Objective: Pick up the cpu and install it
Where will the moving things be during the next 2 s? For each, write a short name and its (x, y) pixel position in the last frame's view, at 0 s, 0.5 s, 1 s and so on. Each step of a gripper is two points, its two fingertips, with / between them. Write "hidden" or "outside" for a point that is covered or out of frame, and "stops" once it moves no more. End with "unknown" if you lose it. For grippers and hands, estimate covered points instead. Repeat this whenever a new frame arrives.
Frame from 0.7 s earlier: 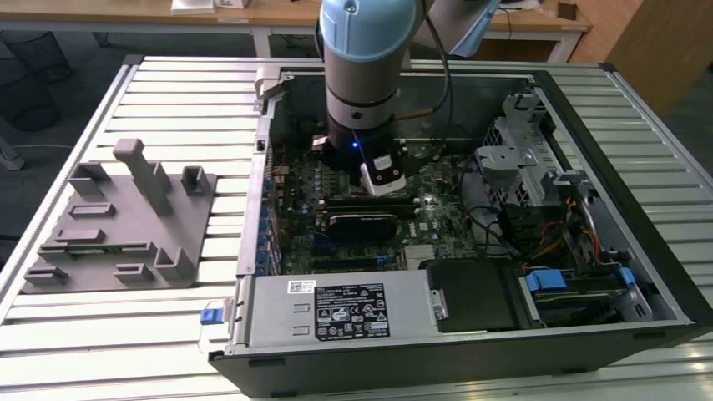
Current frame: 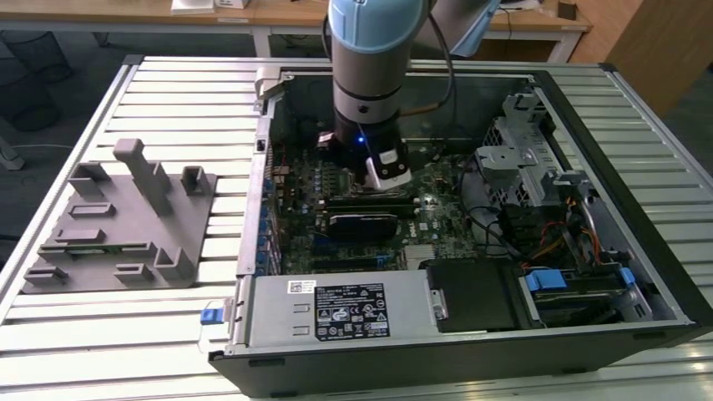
gripper: (361, 183)/(360, 183) (364, 182)/(364, 182) (368, 182)/(367, 182) (372, 181)/(372, 181) (376, 178)/(376, 178)

